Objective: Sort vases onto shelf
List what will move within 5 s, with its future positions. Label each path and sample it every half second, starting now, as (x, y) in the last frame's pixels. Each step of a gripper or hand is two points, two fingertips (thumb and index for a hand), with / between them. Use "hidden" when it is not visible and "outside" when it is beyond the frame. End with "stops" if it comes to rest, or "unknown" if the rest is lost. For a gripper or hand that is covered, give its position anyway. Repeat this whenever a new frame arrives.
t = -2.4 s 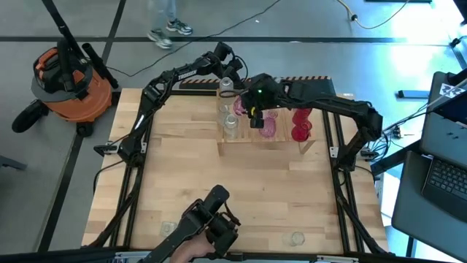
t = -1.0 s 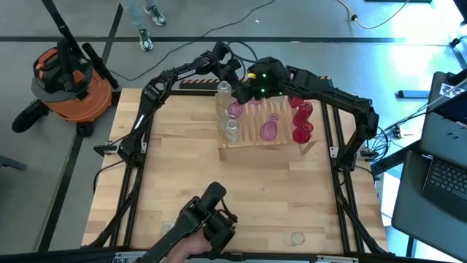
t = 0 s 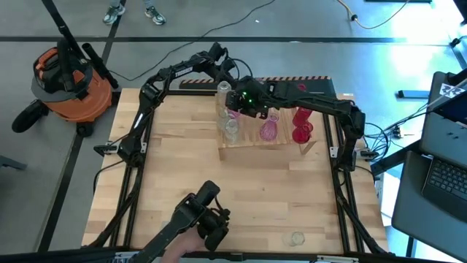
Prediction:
pink ribbed vase: (234, 110) (234, 110) (233, 111) (233, 111) (233, 112) (234, 113) (235, 114) (235, 116) (239, 119) (244, 121) (252, 120)
human hand: (197, 227)/(207, 244) (196, 232)/(205, 248) (197, 235)/(207, 250) stops
robot's left gripper: (241, 90)/(241, 90) (238, 98)/(238, 98) (239, 101)/(239, 101) (239, 100)/(239, 100) (241, 90)/(241, 90) (244, 96)/(244, 96) (245, 97)/(245, 97) (245, 96)/(245, 96) (243, 95)/(243, 95) stops
robot's right gripper: (231, 109)/(239, 112) (234, 103)/(242, 106) (235, 104)/(244, 108) (234, 101)/(242, 105) (232, 101)/(241, 105) (234, 104)/(243, 107) (231, 110)/(240, 113) (232, 113)/(241, 114) (237, 112)/(246, 110) (239, 115)/(248, 113) (249, 116)/(258, 112)

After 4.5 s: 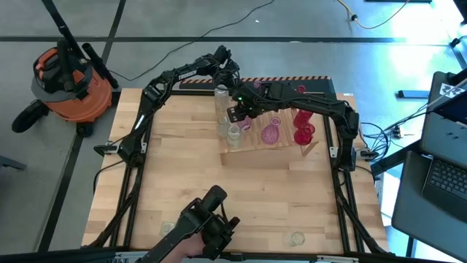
pink ribbed vase: (244, 121) (252, 120) (255, 120) (254, 121) (255, 121) (255, 121) (255, 121) (257, 121) (258, 118) (254, 115) (247, 111)
robot's right gripper: (239, 115)/(248, 113) (249, 116)/(258, 112) (247, 119)/(254, 113) (251, 125)/(255, 117) (251, 125)/(252, 115) (251, 122)/(251, 117) (246, 123)/(246, 121) (246, 124)/(246, 123) (248, 118)/(248, 117) (245, 108)/(245, 108) (244, 108)/(244, 107)

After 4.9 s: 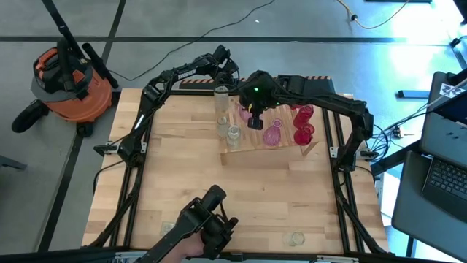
pink ribbed vase: (247, 113) (245, 107) (247, 108) (253, 117) (255, 122) (256, 124) (257, 125) (257, 123) (254, 115) (250, 99) (258, 98)
human hand: (201, 235)/(208, 250) (201, 237)/(209, 253) (201, 238)/(210, 254) (201, 238)/(210, 254) (197, 233)/(207, 250) (196, 231)/(206, 249) (195, 230)/(205, 248) (195, 229)/(205, 247) (195, 228)/(205, 247) (198, 228)/(208, 244) (206, 228)/(217, 242)
robot's left gripper: (242, 93)/(242, 93) (243, 96)/(243, 96) (243, 98)/(243, 98) (243, 98)/(243, 98) (241, 94)/(241, 94) (241, 93)/(241, 93) (240, 92)/(240, 92) (239, 91)/(239, 91) (239, 91)/(239, 91) (239, 91)/(239, 91) (251, 85)/(251, 85)
robot's right gripper: (244, 107)/(244, 107) (242, 109)/(244, 101) (242, 114)/(245, 106) (248, 121)/(251, 114) (250, 129)/(252, 121) (249, 131)/(249, 123) (246, 130)/(246, 128) (246, 121)/(246, 118) (240, 115)/(241, 113) (243, 92)/(244, 90) (254, 91)/(255, 89)

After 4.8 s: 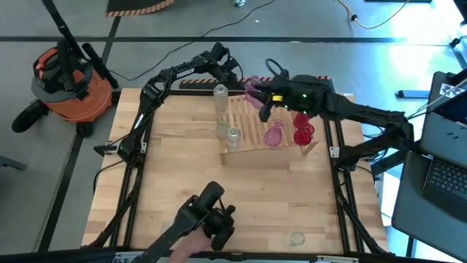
pink ribbed vase: (255, 97) (261, 100) (265, 99) (264, 94) (271, 95) (276, 131) (277, 173) (276, 197) (276, 195) (279, 194) (281, 194)
round red vase: (304, 135) (304, 135) (305, 135) (309, 141) (304, 155) stops
human hand: (203, 227)/(214, 241) (211, 230)/(222, 244) (215, 232)/(227, 246) (215, 232)/(227, 246) (205, 223)/(216, 237) (188, 224)/(199, 238) (170, 238)/(180, 252) (173, 243)/(183, 256) (179, 229)/(192, 244) outside outside
robot's left gripper: (245, 90)/(245, 90) (256, 88)/(256, 88) (256, 88)/(256, 88) (256, 88)/(256, 88) (252, 83)/(252, 83) (234, 83)/(234, 83) (219, 101)/(219, 101) (220, 115)/(220, 115) (227, 92)/(227, 92) (246, 61)/(246, 61) (258, 98)/(258, 98)
robot's right gripper: (250, 89)/(251, 87) (261, 93)/(262, 92) (265, 90)/(265, 89) (265, 86)/(265, 85) (270, 82)/(271, 80) (278, 122)/(279, 120) (276, 170)/(277, 168) (275, 192)/(276, 191) (276, 187)/(277, 186) (279, 185)/(281, 181) (279, 193)/(281, 185)

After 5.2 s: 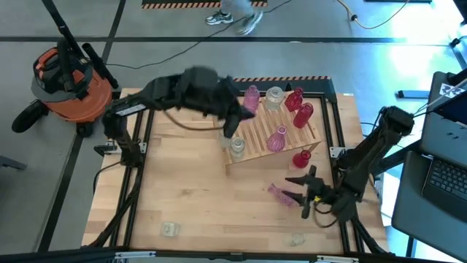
pink ribbed vase: (277, 140) (277, 140) (277, 140) (277, 140) (277, 140) (277, 140) (277, 140) (276, 139) (269, 133) (259, 126) (256, 120)
robot's left gripper: (254, 114)/(254, 114) (215, 157)/(215, 157) (217, 150)/(217, 150) (222, 148)/(222, 148) (224, 137)/(224, 137) (213, 137)/(213, 137) (206, 137)/(206, 137) (205, 139)/(205, 139) stops
robot's right gripper: (283, 190)/(285, 181) (290, 176)/(292, 164) (287, 175)/(288, 163) (287, 173)/(289, 161) (288, 166)/(291, 155) (284, 146)/(289, 137) (278, 134)/(285, 127) (272, 136)/(279, 130) (266, 123)/(268, 122) (254, 118)/(257, 116) (253, 108)/(255, 107)

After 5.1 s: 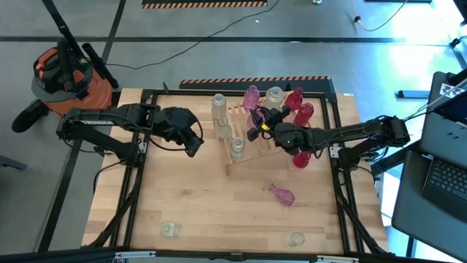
pink ribbed vase: (282, 195) (282, 195) (282, 195) (282, 195) (283, 195) (283, 195) (283, 195) (281, 178) (279, 160) (272, 148) (260, 139)
robot's left gripper: (204, 142)/(204, 142) (204, 138)/(204, 138) (204, 136)/(204, 136) (195, 137)/(195, 137) (193, 138)/(193, 138) (193, 138)/(193, 138) (193, 138)/(193, 138) (193, 138)/(193, 138) (193, 136)/(193, 136) (193, 130)/(193, 130) (193, 130)/(193, 130)
robot's right gripper: (252, 109)/(255, 106) (250, 107)/(257, 102) (265, 111)/(273, 102) (282, 177)/(283, 165) (273, 202)/(277, 194) (275, 191)/(279, 184) (273, 195)/(277, 187) (269, 188)/(270, 185) (273, 156)/(275, 153) (267, 138)/(269, 136) (256, 132)/(258, 130)

